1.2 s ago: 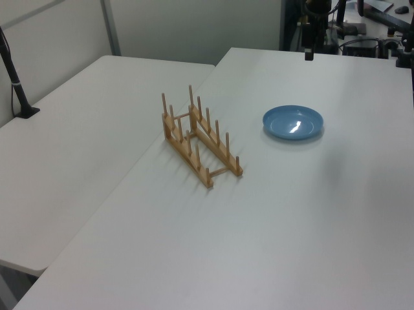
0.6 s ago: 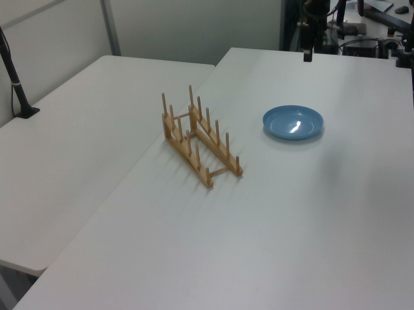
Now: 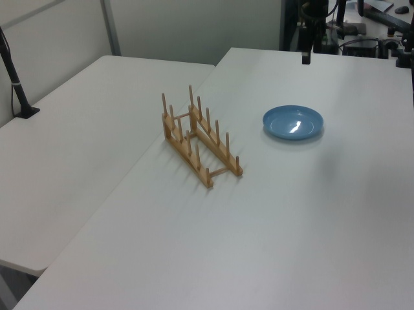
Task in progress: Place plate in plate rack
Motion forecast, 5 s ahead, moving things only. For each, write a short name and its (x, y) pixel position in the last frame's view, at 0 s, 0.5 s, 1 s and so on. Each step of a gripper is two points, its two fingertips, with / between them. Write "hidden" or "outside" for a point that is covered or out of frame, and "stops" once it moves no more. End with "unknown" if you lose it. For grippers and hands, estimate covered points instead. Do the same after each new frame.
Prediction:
blue plate: (293, 122) (293, 122) (293, 122) (293, 122) (293, 122) (290, 122) (285, 123) (284, 118) (278, 79) (250, 54) (219, 56)
gripper: (316, 53)/(306, 64) (304, 69)/(292, 79) (307, 87)/(300, 94) (301, 97)/(297, 102) (297, 102)/(294, 108) (293, 107)/(292, 110) (292, 108)/(291, 109) (290, 102)/(290, 103) (281, 55)/(281, 55) (254, 28)/(254, 29) (233, 30)/(232, 31)

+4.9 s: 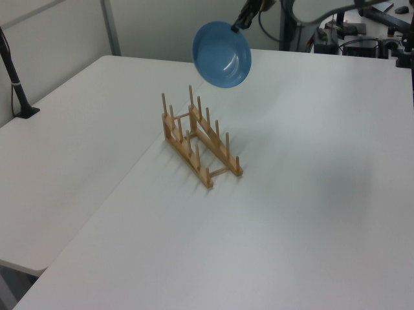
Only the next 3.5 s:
blue plate: (222, 54) (207, 65) (199, 71) (198, 86) (199, 100) (200, 114) (199, 118) (199, 118)
gripper: (234, 29)/(234, 30) (222, 37)/(222, 38) (216, 42)/(215, 43) (213, 56)/(212, 58) (212, 71)/(212, 72) (212, 73)/(209, 84) (217, 65)/(201, 86) (241, 86)/(219, 95)

